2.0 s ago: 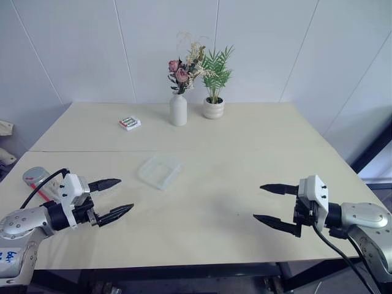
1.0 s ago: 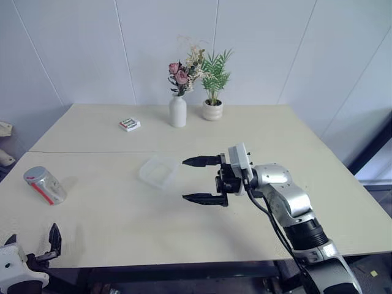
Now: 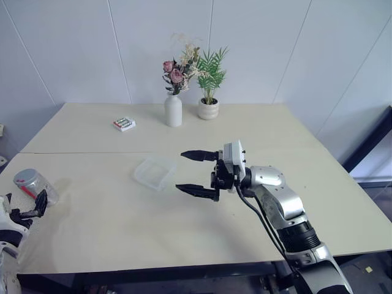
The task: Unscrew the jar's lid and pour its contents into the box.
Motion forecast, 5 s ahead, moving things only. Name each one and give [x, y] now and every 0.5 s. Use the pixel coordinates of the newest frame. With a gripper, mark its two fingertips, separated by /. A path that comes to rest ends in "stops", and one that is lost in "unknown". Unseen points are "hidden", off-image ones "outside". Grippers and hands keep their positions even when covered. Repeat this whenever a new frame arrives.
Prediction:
silver jar with red stripe: [36, 188] [36, 188] [38, 187] [71, 184] [143, 182] [162, 186] [165, 187] [167, 188] [171, 193] [176, 200] [181, 200]
gray lid with red mark: [26, 178] [25, 178] [28, 176] [63, 172] [140, 168] [160, 170] [164, 172] [167, 173] [170, 178] [176, 185] [181, 186]
left gripper: [10, 193]/[45, 189] [18, 184]/[50, 181] [23, 181]/[53, 178] [59, 178]/[82, 179] [142, 173]/[154, 182] [163, 175]/[172, 187] [166, 176]/[175, 189] [168, 177]/[177, 190] [173, 181]/[181, 197] [179, 187]/[187, 205] [184, 187]/[192, 207]
right gripper: [180, 154]/[175, 186] [182, 151]/[175, 182] [182, 150]/[175, 181] [179, 150]/[170, 179] [169, 150]/[157, 176] [167, 158]/[155, 180] [168, 162]/[157, 181] [168, 166]/[158, 181] [170, 170]/[163, 187] [172, 176]/[171, 196] [170, 177]/[177, 202]

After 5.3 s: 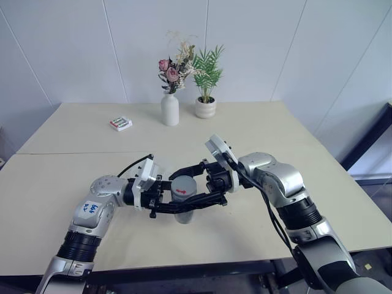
silver jar with red stripe: [184, 201] [179, 202] [179, 202] [179, 199] [177, 196] stops
gray lid with red mark: [184, 186] [179, 187] [179, 186] [178, 184] [176, 181] stops
left gripper: [187, 187]/[195, 208] [184, 188]/[191, 208] [183, 188]/[191, 207] [182, 186]/[190, 204] [181, 183]/[189, 200] stops
right gripper: [168, 178]/[180, 205] [171, 165]/[176, 192] [164, 168]/[163, 196] [168, 167]/[165, 194] [176, 164]/[173, 191] [206, 154]/[200, 173] [185, 159]/[179, 184] [171, 164]/[165, 191] [172, 166]/[166, 192] [177, 166]/[173, 193] [184, 165]/[180, 191]

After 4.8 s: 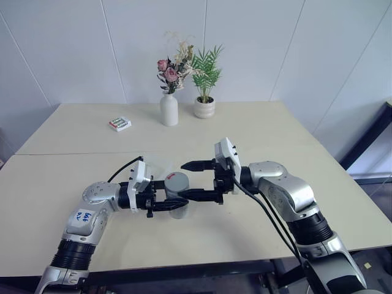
silver jar with red stripe: [178, 197] [176, 195] [177, 197] [178, 198] [178, 198] [179, 198] [178, 197] [175, 199] [173, 200] [170, 197] [170, 196]
gray lid with red mark: [176, 182] [175, 181] [176, 183] [177, 184] [177, 184] [177, 183] [176, 179] [206, 169] [236, 159] [266, 178] [263, 184]
left gripper: [181, 184]/[189, 202] [179, 183]/[187, 200] [181, 184]/[189, 202] [182, 185]/[189, 203] [182, 185]/[190, 203] [182, 185]/[190, 203] [180, 183]/[189, 200] [178, 185]/[187, 203] [177, 188]/[184, 205] [173, 186]/[182, 202] [174, 184]/[183, 200]
right gripper: [181, 167]/[177, 194] [189, 162]/[185, 187] [184, 164]/[182, 189] [177, 167]/[176, 192] [168, 174]/[167, 199] [167, 175]/[167, 197] [165, 172]/[165, 190] [199, 162]/[195, 177] [232, 153]/[224, 164] [262, 172]/[254, 178] [265, 175]/[250, 183]

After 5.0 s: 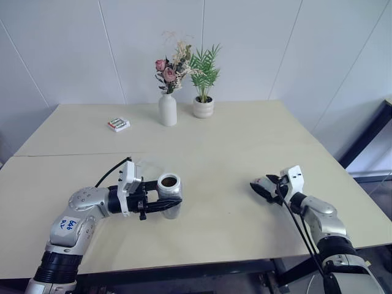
silver jar with red stripe: [170, 196] [151, 189] [120, 180] [117, 163] [130, 149] [143, 135] [121, 139] [95, 145] [80, 160] [75, 170] [75, 172]
left gripper: [174, 184]/[183, 200] [151, 178]/[164, 190] [119, 170]/[134, 178] [116, 155]/[130, 161] [131, 143]/[142, 149] [146, 130]/[154, 137] [119, 134]/[133, 139] [85, 140]/[107, 142] [69, 155]/[94, 155] [67, 165]/[93, 166] [64, 172]/[90, 178]
right gripper: [265, 175]/[250, 183] [224, 158]/[217, 179] [206, 152]/[199, 174] [205, 151]/[196, 171] [209, 151]/[199, 170] [213, 151]/[202, 168] [212, 153]/[201, 171] [211, 156]/[200, 174] [209, 156]/[198, 174] [207, 155]/[196, 174] [209, 158]/[200, 179]

